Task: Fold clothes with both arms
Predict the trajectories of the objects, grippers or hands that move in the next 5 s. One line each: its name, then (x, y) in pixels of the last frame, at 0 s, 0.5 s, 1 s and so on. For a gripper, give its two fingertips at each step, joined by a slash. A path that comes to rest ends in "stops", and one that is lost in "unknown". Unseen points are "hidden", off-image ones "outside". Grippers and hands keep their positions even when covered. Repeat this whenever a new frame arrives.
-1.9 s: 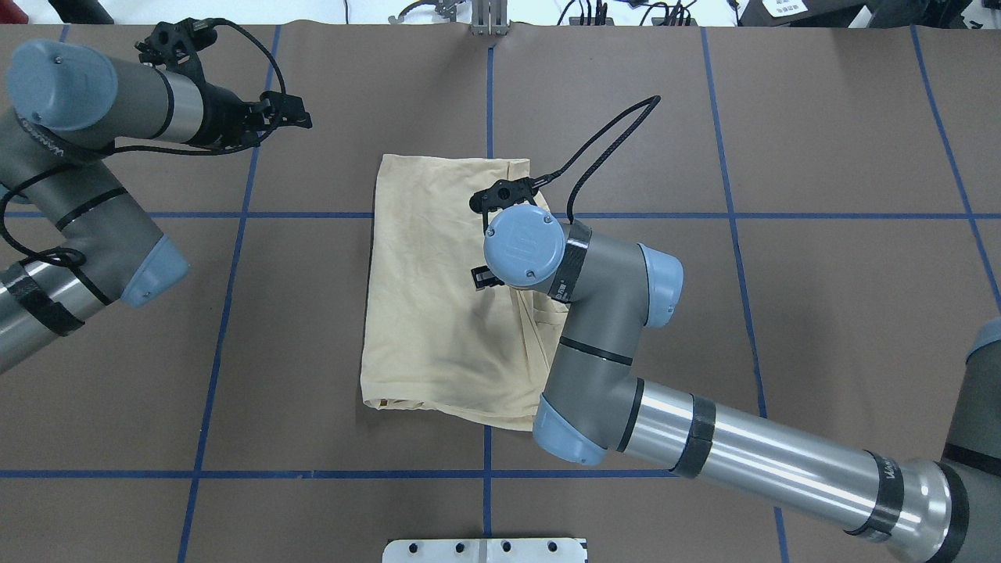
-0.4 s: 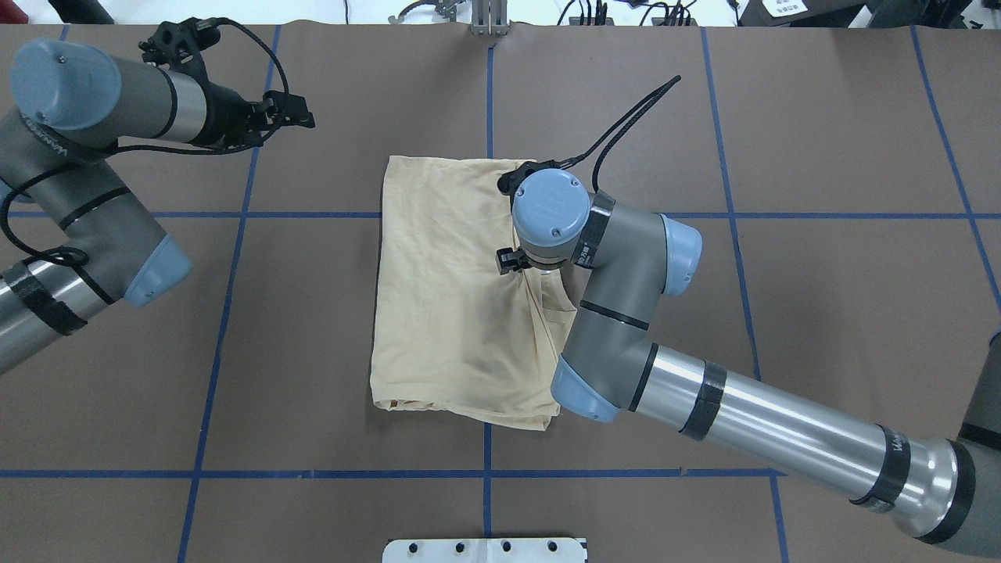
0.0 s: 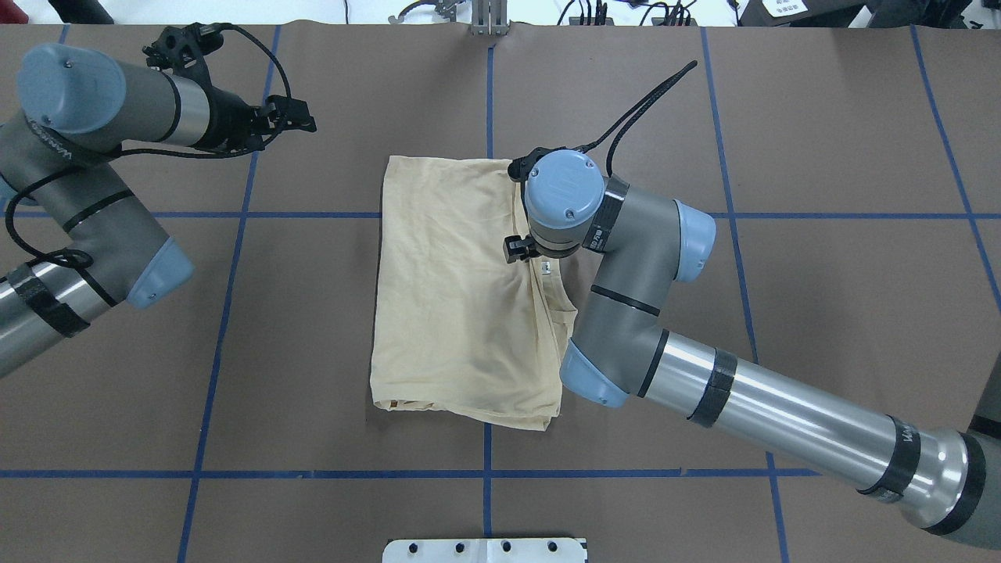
robot's left gripper: (266, 143)/(313, 126) (266, 146)/(313, 129) (268, 148)/(316, 132) (269, 148)/(316, 132) (267, 149)/(314, 134) (267, 149)/(314, 134) (268, 149)/(315, 134) (273, 146)/(320, 130) (322, 173)/(368, 151) (369, 246)/(408, 212) (378, 310)/(419, 276)
robot's right gripper: (528, 256)/(580, 242) (547, 258)/(599, 244) (572, 251)/(625, 236) (542, 216)/(596, 201) (517, 194)/(569, 180) (528, 196)/(578, 181) (566, 180)/(616, 165) (581, 162)/(634, 150) (579, 186)/(635, 187) (555, 238)/(612, 253) (562, 293)/(612, 313)

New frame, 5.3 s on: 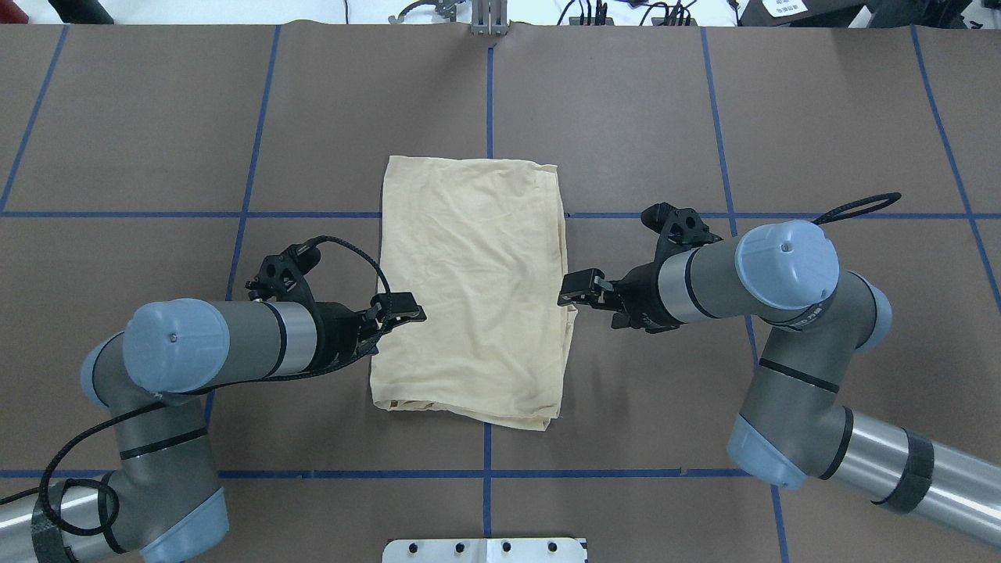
robot's left gripper: (379, 342)/(423, 312) (365, 359)/(409, 331) (361, 382)/(406, 355) (365, 394)/(409, 368) (375, 395)/(411, 375) (377, 397)/(410, 379) (380, 396)/(404, 382) (396, 386)/(398, 385) stops
robot's right gripper: (561, 300)/(611, 320) (556, 302)/(605, 323) (554, 303)/(604, 325) (553, 304)/(603, 325) (553, 304)/(603, 325) (553, 303)/(603, 325) (553, 303)/(603, 325) (547, 313)/(596, 339) (516, 324)/(566, 356) (511, 347)/(560, 382) (513, 370)/(564, 404)

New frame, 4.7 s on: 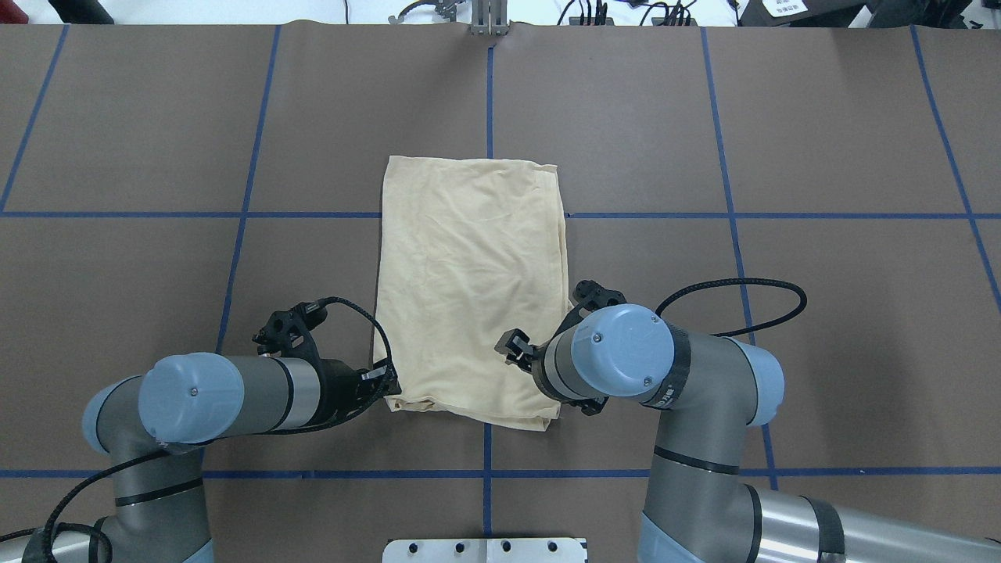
cream-colored shirt: (471, 289) (471, 289) (471, 289) (471, 289) (471, 289) (471, 289) (472, 290) (473, 293) (478, 304) (479, 326) (475, 328)
robot's left gripper: (396, 387)/(398, 386) (394, 387)/(396, 386) (394, 387)/(396, 386) (394, 387)/(396, 386) (395, 386)/(397, 385) (394, 386)/(396, 385) (395, 387)/(397, 385) (397, 389)/(399, 387) (401, 398)/(404, 397) (417, 446)/(419, 445) (421, 449)/(424, 448)
robot's right gripper: (512, 360)/(562, 395) (514, 377)/(565, 411) (511, 391)/(561, 424) (513, 391)/(560, 421) (518, 393)/(559, 419) (521, 396)/(552, 416) (533, 405)/(534, 406) (532, 402)/(533, 403) (545, 412)/(547, 413) (557, 435)/(559, 436) (558, 408)/(560, 410)

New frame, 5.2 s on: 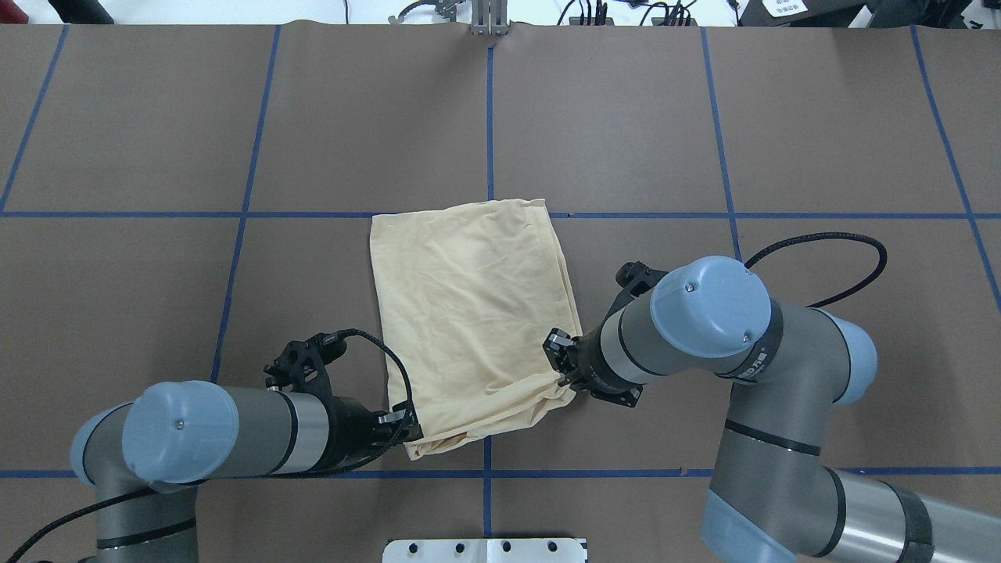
cream-colored shirt: (472, 322) (478, 290) (479, 275) (470, 266) stops
robot's left gripper: (417, 432)/(420, 431) (406, 357)/(408, 356) (396, 276)/(398, 275) (375, 229)/(377, 228) (384, 221)/(386, 220) (391, 218)/(393, 217) (386, 219)/(392, 216) (367, 223)/(402, 206) (341, 202)/(390, 176) (299, 188)/(350, 166) (279, 179)/(331, 158)
robot's right gripper: (563, 381)/(565, 383) (571, 305)/(573, 307) (556, 240)/(558, 241) (539, 209)/(540, 210) (543, 196)/(545, 198) (534, 195)/(535, 196) (528, 195)/(530, 197) (519, 180)/(541, 201) (503, 172)/(547, 209) (475, 202)/(528, 222) (451, 231)/(509, 232)

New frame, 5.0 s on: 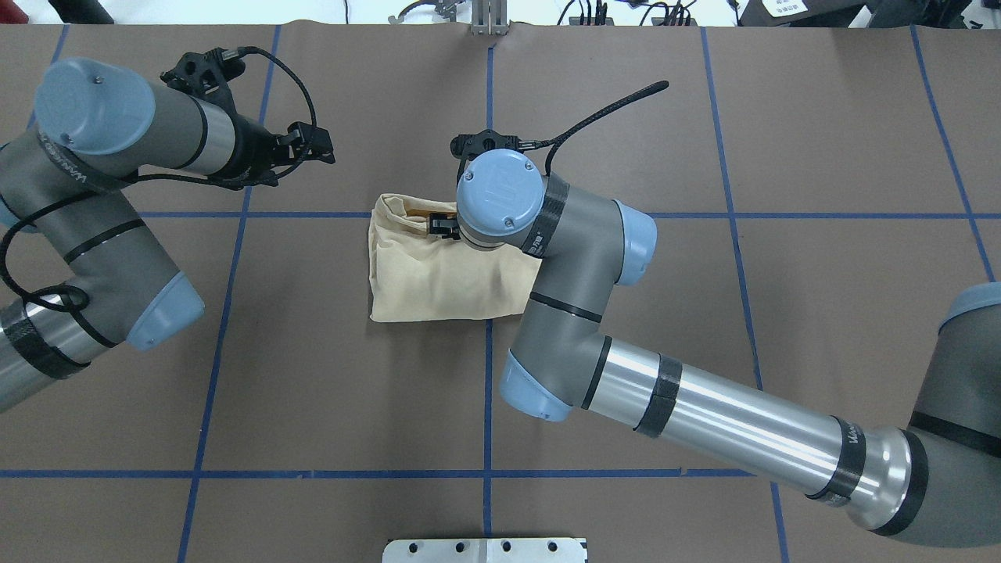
robot's left gripper: (279, 178)/(331, 158) (266, 176)/(319, 159) (253, 171)/(306, 155) (250, 172)/(303, 155) (236, 160)/(289, 144) (225, 149)/(279, 136) (224, 149)/(279, 135) (224, 149)/(278, 136) (224, 151)/(278, 137) (223, 149)/(277, 137) (152, 118)/(208, 114)
robot's right gripper: (451, 233)/(509, 233) (456, 243)/(512, 239) (447, 226)/(501, 222) (449, 182)/(501, 179) (446, 137)/(501, 137) (444, 160)/(501, 160) (458, 218)/(512, 215) (460, 218)/(514, 212) (457, 193)/(509, 188) (465, 161)/(519, 157) (525, 122)/(583, 120)

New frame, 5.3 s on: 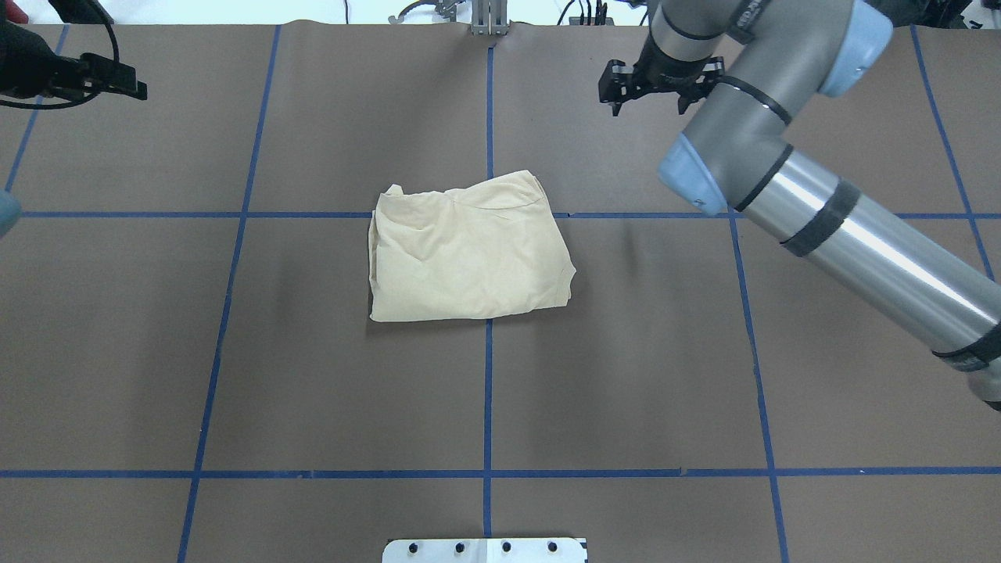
robot's left gripper: (86, 96)/(144, 94) (24, 74)/(86, 71) outside/(29, 86) outside outside outside outside outside stops
robot's right gripper: (618, 110)/(678, 108) (720, 106)/(781, 102) (809, 96)/(873, 89) (927, 105)/(999, 93) outside outside outside outside outside stops

